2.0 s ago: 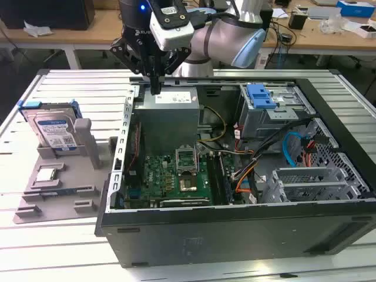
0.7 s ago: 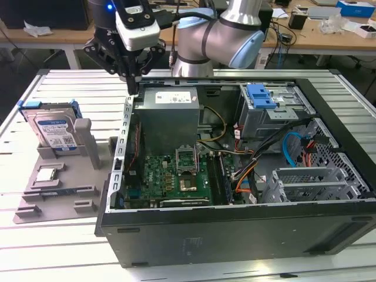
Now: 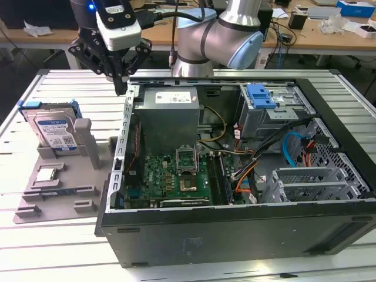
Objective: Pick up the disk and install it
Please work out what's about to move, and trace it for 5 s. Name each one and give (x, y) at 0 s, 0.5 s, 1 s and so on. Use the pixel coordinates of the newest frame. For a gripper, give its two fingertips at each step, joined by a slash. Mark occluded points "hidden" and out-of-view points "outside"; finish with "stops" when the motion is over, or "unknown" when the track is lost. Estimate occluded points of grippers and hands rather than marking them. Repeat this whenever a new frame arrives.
black two-finger gripper: (119, 95)/(123, 94) (111, 95)/(116, 94) (103, 95)/(108, 94) (96, 95)/(100, 94) (90, 95)/(95, 95) (84, 95)/(88, 95) (77, 95)/(82, 95) (70, 95)/(76, 95) (64, 96)/(69, 95) (57, 96)/(61, 95) (48, 96)/(53, 95)

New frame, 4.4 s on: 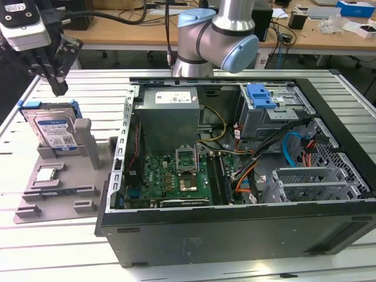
black two-finger gripper: (58, 96)/(63, 95) (50, 96)/(55, 95) (42, 96)/(47, 95) (35, 96)/(40, 95) (29, 96)/(34, 95) (20, 96)/(25, 96) (13, 96)/(17, 96) (8, 97)/(12, 96) (2, 97)/(6, 96) outside outside

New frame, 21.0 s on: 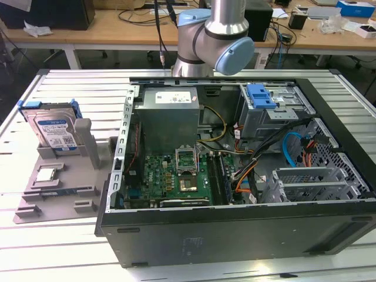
black two-finger gripper: (5, 97)/(6, 94) (5, 97)/(7, 94) (6, 97)/(8, 94) (7, 97)/(9, 94) (9, 97)/(10, 95) (10, 98)/(12, 95) (11, 99)/(13, 96) (13, 100)/(14, 97) (14, 101)/(16, 98) (16, 103)/(17, 100) (17, 104)/(19, 101)

